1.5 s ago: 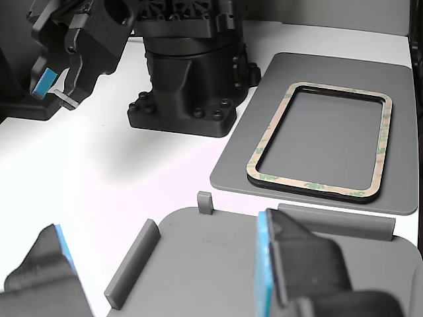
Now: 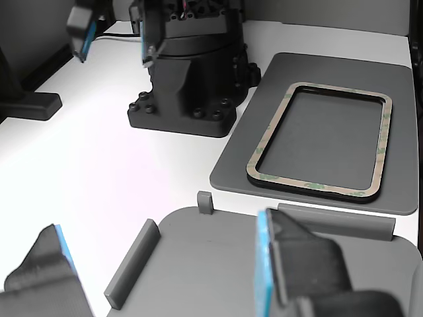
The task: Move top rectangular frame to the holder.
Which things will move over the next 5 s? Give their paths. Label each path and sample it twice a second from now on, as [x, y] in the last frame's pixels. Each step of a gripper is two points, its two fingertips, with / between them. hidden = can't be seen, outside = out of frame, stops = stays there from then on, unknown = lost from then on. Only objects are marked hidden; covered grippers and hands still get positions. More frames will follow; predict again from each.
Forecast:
rectangular frame with adhesive backing: [327, 135] [327, 135] [327, 135] [327, 135] [327, 135] [327, 135] [327, 135] [327, 135] [327, 135] [327, 132] [332, 114]
right gripper: [82, 62]/[145, 66] [183, 103]/[225, 92] [284, 144]/[305, 119] [344, 173]/[352, 138] [344, 183]/[351, 149] [343, 194]/[350, 161] [339, 198]/[347, 168] [337, 199]/[343, 175] [335, 199]/[340, 182] [334, 195]/[338, 183] [337, 174]/[340, 162]

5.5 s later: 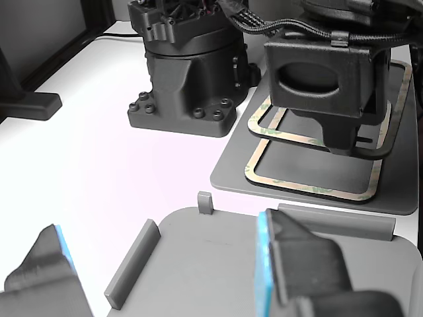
rectangular frame with adhesive backing: [336, 96] [338, 123] [340, 149] [326, 186] [300, 232] [275, 277] [271, 280] [270, 282] [270, 283] [270, 285] [271, 287]
right gripper: [340, 153]/[343, 141] [277, 163]/[286, 156] [215, 172]/[228, 172] [171, 200]/[187, 202] [140, 239]/[156, 242] [110, 277]/[126, 282] [108, 278]/[124, 283] [109, 280]/[125, 285] [112, 283]/[127, 287] [114, 285]/[130, 289] [76, 260]/[107, 270]

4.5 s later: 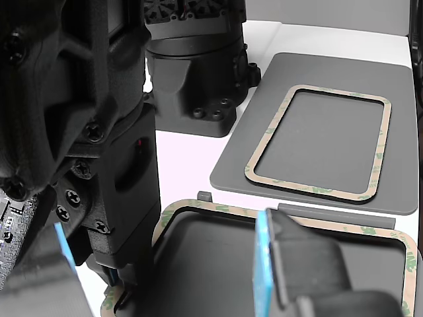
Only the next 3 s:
right gripper: [114, 285]/[130, 289] [76, 260]/[107, 270] [39, 236]/[85, 250] [12, 209]/[68, 226] [23, 171]/[72, 185] [35, 133]/[76, 143] [44, 103]/[80, 110]

